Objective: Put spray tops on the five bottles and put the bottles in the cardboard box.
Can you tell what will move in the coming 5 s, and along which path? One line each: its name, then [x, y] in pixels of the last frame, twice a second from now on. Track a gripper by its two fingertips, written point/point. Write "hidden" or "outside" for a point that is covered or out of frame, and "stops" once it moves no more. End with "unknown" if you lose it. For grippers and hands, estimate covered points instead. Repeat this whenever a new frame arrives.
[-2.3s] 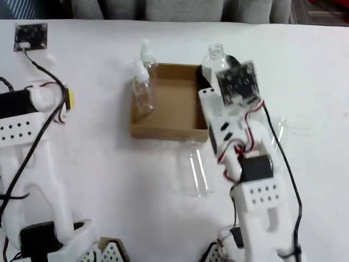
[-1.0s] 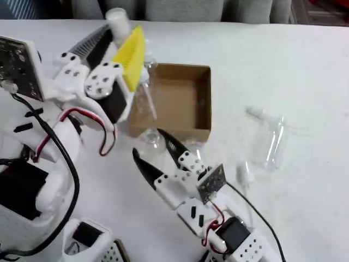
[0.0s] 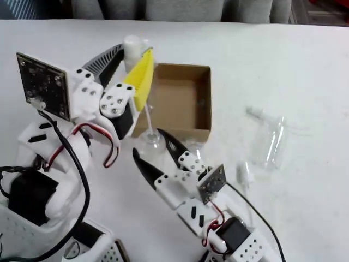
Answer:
clear plastic bottle: [154, 154] [157, 154] [158, 155] [158, 154] [159, 153] [159, 152] [170, 144] [182, 135] [178, 129] [170, 122] [178, 111]
white spray top with tube: [139, 75] [146, 104] [154, 126] [155, 131] [154, 133] [157, 130] [170, 122] [183, 114] [182, 108] [176, 102] [184, 92]
left gripper: [125, 44]/[151, 49] [137, 79]/[160, 84] [147, 104]/[166, 110] [149, 112]/[167, 118] [148, 115]/[167, 122] [151, 120]/[200, 156] [142, 136]/[171, 157] [134, 152]/[143, 158] [148, 153]/[154, 158] [168, 151]/[176, 159] [150, 147]/[158, 153]
right gripper: [134, 148]/[158, 129] [135, 149]/[158, 130] [139, 151]/[163, 131] [142, 151]/[165, 131] [143, 151]/[166, 130] [140, 143]/[165, 126] [152, 134]/[180, 121] [163, 125]/[194, 117] [159, 119]/[193, 110] [152, 115]/[188, 103] [160, 102]/[193, 92]

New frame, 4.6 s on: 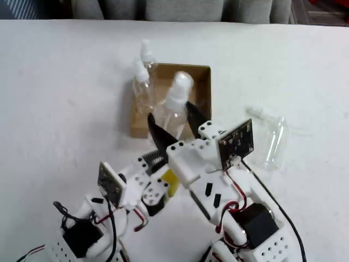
clear plastic bottle: [168, 121] [180, 108] [191, 95] [201, 83] [203, 73] [200, 71] [201, 71] [201, 71] [199, 72] stops
white spray top with tube: [175, 100] [186, 90] [196, 80] [205, 69] [206, 57] [204, 55] [204, 55] [203, 56] [201, 57] [198, 59] [197, 60]
left gripper: [172, 150]/[181, 159] [145, 147]/[152, 152] [118, 143]/[123, 145] [96, 140]/[100, 140] [96, 140]/[100, 140] [96, 140]/[100, 140] [96, 140]/[100, 140] [96, 140]/[100, 139] [94, 139]/[99, 138] stops
right gripper: [150, 114]/[187, 102] [163, 99]/[195, 90] [176, 85]/[204, 79] [187, 72]/[211, 67] [189, 62]/[213, 59] [187, 60]/[211, 57] [188, 61]/[212, 58] [188, 62]/[212, 59] [186, 64]/[210, 60] [184, 66]/[209, 61] [183, 67]/[208, 62]

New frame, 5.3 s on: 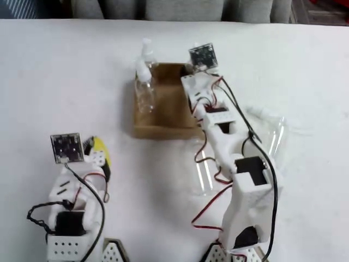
clear plastic bottle: [198, 74] [201, 73] [202, 73] [203, 75] [204, 77] [202, 75] [201, 72] [201, 68] [207, 66] [219, 77] [250, 113]
white spray top with tube: [197, 60] [202, 58] [203, 58] [205, 59] [207, 60] [204, 56] [201, 51] [202, 46] [207, 41] [220, 49] [251, 85]
cardboard box: [174, 101] [174, 101] [174, 101] [174, 101] [175, 101] [177, 101] [180, 101] stops
clear bottle with spray top: [145, 87] [145, 87] [145, 87] [145, 87] [145, 87] [148, 89] [150, 92] stops
left gripper: [93, 137]/[97, 137] [93, 137]/[97, 137] [93, 137]/[97, 137] [93, 137]/[97, 137] [93, 137]/[97, 137] [93, 137]/[97, 137] [93, 137]/[97, 137] [93, 137]/[97, 137] [92, 136]/[96, 136] [95, 131]/[99, 131] [117, 136]/[121, 137]
right gripper: [183, 67]/[208, 62] [185, 67]/[211, 62] [185, 68]/[212, 63] [186, 73]/[213, 67] [188, 81]/[214, 75] [188, 80]/[214, 74] [188, 79]/[213, 73] [189, 76]/[215, 70] [194, 71]/[219, 67] [203, 83]/[230, 79] [231, 118]/[261, 116]

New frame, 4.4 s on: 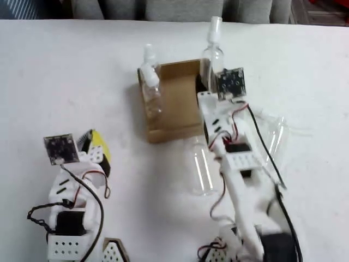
clear plastic bottle: [213, 70] [243, 106] [274, 141] hidden [308, 208] hidden hidden hidden hidden hidden hidden
white spray top with tube: [214, 42] [245, 78] [275, 113] hidden [306, 179] hidden [302, 178] stops
left gripper: [91, 130]/[95, 130] [113, 135]/[116, 136] [135, 140]/[138, 141] [137, 145]/[140, 146] [140, 147]/[144, 149] [140, 147]/[144, 149] [141, 149]/[144, 150] [141, 151]/[144, 152] stops
right gripper: [198, 76]/[224, 71] [225, 111]/[255, 109] [252, 147]/[286, 146] [267, 184]/[294, 184] [268, 191]/[294, 192] [281, 188]/[309, 189] [301, 181]/[327, 191] [303, 177]/[330, 192] [294, 177]/[322, 192] [293, 178]/[320, 192] [289, 184]/[316, 195]

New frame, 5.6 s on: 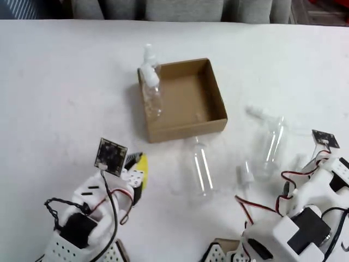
white spray top with tube: [299, 176] [304, 163] [304, 166] stops
white spray top with tube: [247, 186] [247, 186] [247, 186] [247, 186] [247, 186] [247, 186] [247, 186] [246, 185] [241, 177] [213, 148] [155, 99]
left gripper: [141, 153]/[145, 154] [141, 153]/[145, 154] [137, 149]/[140, 150] [162, 151]/[166, 153] [204, 161]/[213, 164] [240, 182]/[271, 187] [240, 176]/[263, 178] [242, 174]/[253, 175] [240, 168]/[251, 171] [211, 141]/[227, 143] [142, 87]/[168, 86]
right gripper: [288, 183]/[313, 194] [298, 176]/[322, 187] [317, 194]/[338, 208] outside outside outside outside outside outside [303, 160]/[323, 166] [239, 153]/[260, 149]

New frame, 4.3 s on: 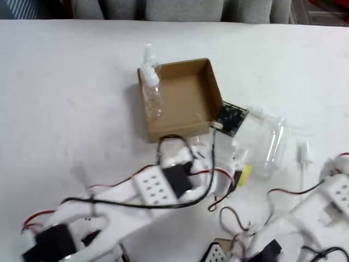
clear plastic bottle: hidden hidden [201, 157] [198, 157] [195, 158] [195, 158] [195, 158] [196, 158] [197, 157] [199, 159] [208, 156]
white spray top with tube: [236, 168] [178, 119] [121, 70] [118, 63] [149, 79] [165, 76] [173, 96] [185, 123] [187, 127] [191, 140] [203, 138]
left gripper: [238, 162]/[250, 166] [169, 109]/[191, 109] [100, 55]/[133, 51] [94, 47]/[128, 43] [127, 64]/[155, 62] [144, 58]/[170, 56] [157, 83]/[179, 80] [173, 113]/[193, 112] [176, 117]/[195, 117] [178, 124]/[206, 136] [177, 133]/[204, 150]
right gripper: [329, 163]/[348, 173] [265, 156]/[285, 156] [201, 148]/[222, 138] [174, 147]/[195, 133] [172, 149]/[194, 136] [172, 150]/[194, 136] [172, 150]/[194, 136] [174, 151]/[194, 138] [177, 152]/[198, 140] [178, 152]/[200, 140] [187, 144]/[213, 134]

